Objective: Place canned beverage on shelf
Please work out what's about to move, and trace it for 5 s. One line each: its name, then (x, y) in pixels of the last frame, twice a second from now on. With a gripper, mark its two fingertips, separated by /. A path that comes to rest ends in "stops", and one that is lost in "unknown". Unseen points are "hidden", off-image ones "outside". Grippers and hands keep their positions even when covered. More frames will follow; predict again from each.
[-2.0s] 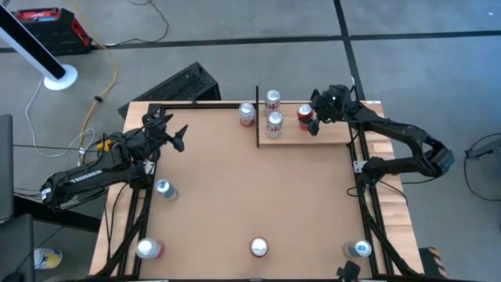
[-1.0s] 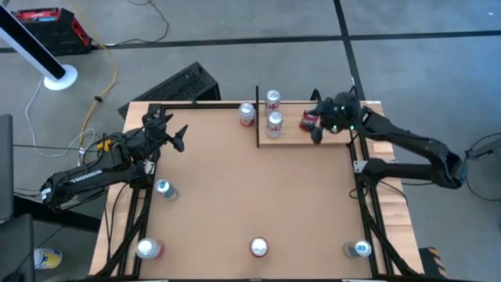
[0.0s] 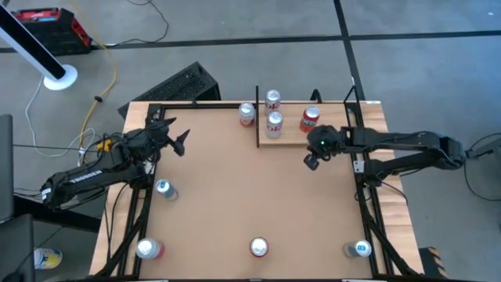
red soda can: (309, 119) (309, 119) (309, 119) (310, 116) (311, 111) (312, 111) (312, 109) (313, 107) (314, 105) stops
robot's right gripper: (307, 149)/(307, 148) (308, 143)/(308, 142) (306, 135)/(306, 135) (309, 125)/(309, 125) (312, 122)/(312, 122) (311, 119)/(311, 119) (310, 117)/(310, 117) (304, 114)/(304, 114) (308, 111)/(308, 111) (312, 118)/(312, 118) (317, 112)/(317, 112)

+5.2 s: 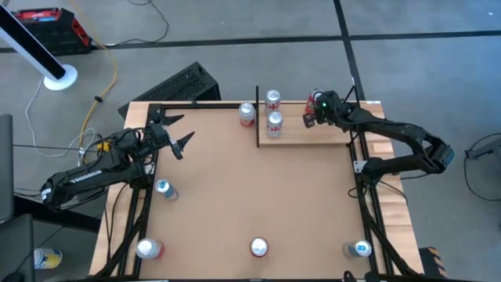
robot's left gripper: (184, 115)/(194, 131) (184, 115)/(194, 131) (184, 115)/(194, 131) (184, 115)/(194, 131) (184, 115)/(194, 131) (184, 115)/(194, 131) (184, 115)/(194, 131) (194, 119)/(200, 133) (222, 101)/(230, 117) (244, 92)/(250, 105) (249, 98)/(255, 111)
robot's right gripper: (316, 109)/(316, 109) (317, 108)/(317, 108) (315, 109)/(316, 109) (286, 106)/(287, 106) (249, 95)/(250, 94) (238, 103)/(239, 99) (251, 101)/(255, 92) (293, 114)/(297, 105) (307, 141)/(309, 131) (308, 157)/(308, 147) (306, 159)/(306, 148)

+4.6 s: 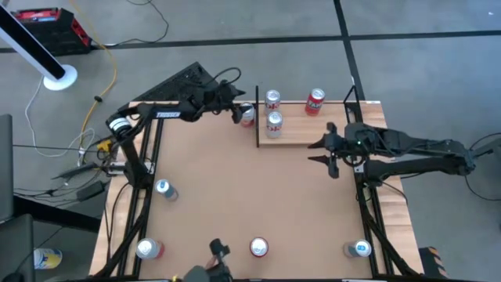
silver can with red band: (247, 115) (247, 115) (246, 115) (245, 121) (246, 149) (269, 163) (283, 170) stops
robot's left gripper: (246, 93)/(252, 105) (249, 99)/(254, 112) (245, 102)/(251, 114) (245, 111)/(249, 121) (247, 150)/(247, 164) (277, 157)/(277, 171) (288, 159)/(289, 174) (290, 161)/(290, 178) (288, 156)/(287, 173) (283, 135)/(283, 154) (248, 119)/(251, 138)
robot's right gripper: (308, 158)/(308, 148) (305, 158)/(305, 148) (300, 158)/(301, 147) (298, 160)/(299, 150) (297, 163)/(298, 153) (298, 166)/(299, 156) (298, 167)/(299, 157) (294, 171)/(295, 161) stops

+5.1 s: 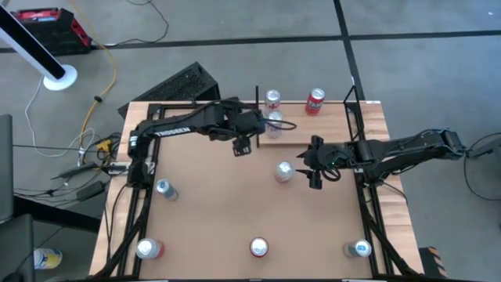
silver can with red band: (283, 172) (283, 172) (283, 172) (283, 172) (283, 172) (283, 172) (283, 172) (284, 171) (286, 167) (291, 154) (295, 142)
robot's left gripper: (242, 116)/(245, 134) (210, 118)/(219, 134) (215, 136)/(221, 152) stops
robot's right gripper: (296, 171)/(297, 158) (296, 171)/(297, 157) (291, 172)/(293, 160) (290, 166)/(295, 153) (288, 163)/(293, 151) (286, 171)/(291, 152) (283, 172)/(289, 155) (279, 172)/(287, 156) (279, 171)/(287, 156) (281, 169)/(288, 156) (290, 150)/(295, 136)

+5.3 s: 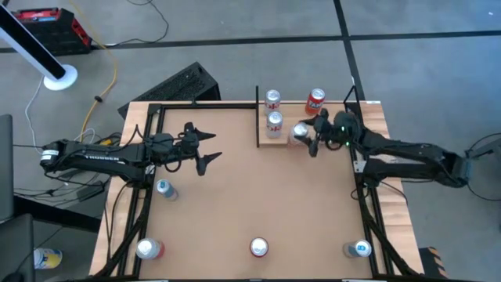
silver can with red band: (298, 134) (299, 130) (300, 128) (300, 128) (300, 128) (300, 127) (299, 125) (299, 122) (299, 120) (298, 117) (297, 115)
robot's right gripper: (294, 136)/(299, 123) (296, 127)/(301, 115) (296, 122)/(302, 108) (299, 143)/(300, 127) (301, 153)/(302, 151) (303, 139)/(303, 139) (305, 130)/(305, 130) (300, 134)/(300, 134) (300, 127)/(300, 127) (302, 117)/(303, 117) (303, 122)/(303, 122)

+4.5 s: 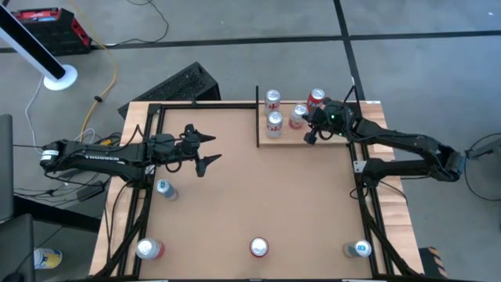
silver can with red band: (298, 117) (297, 115) (295, 111) (294, 109) (294, 109) (294, 109) (295, 107) stops
robot's right gripper: (302, 117)/(303, 117) (303, 122)/(303, 122) (302, 114)/(302, 114) (299, 115)/(299, 115) (291, 112)/(291, 111) (291, 112)/(291, 112) (293, 111)/(294, 111) (296, 114)/(296, 114) (304, 110)/(304, 110) stops

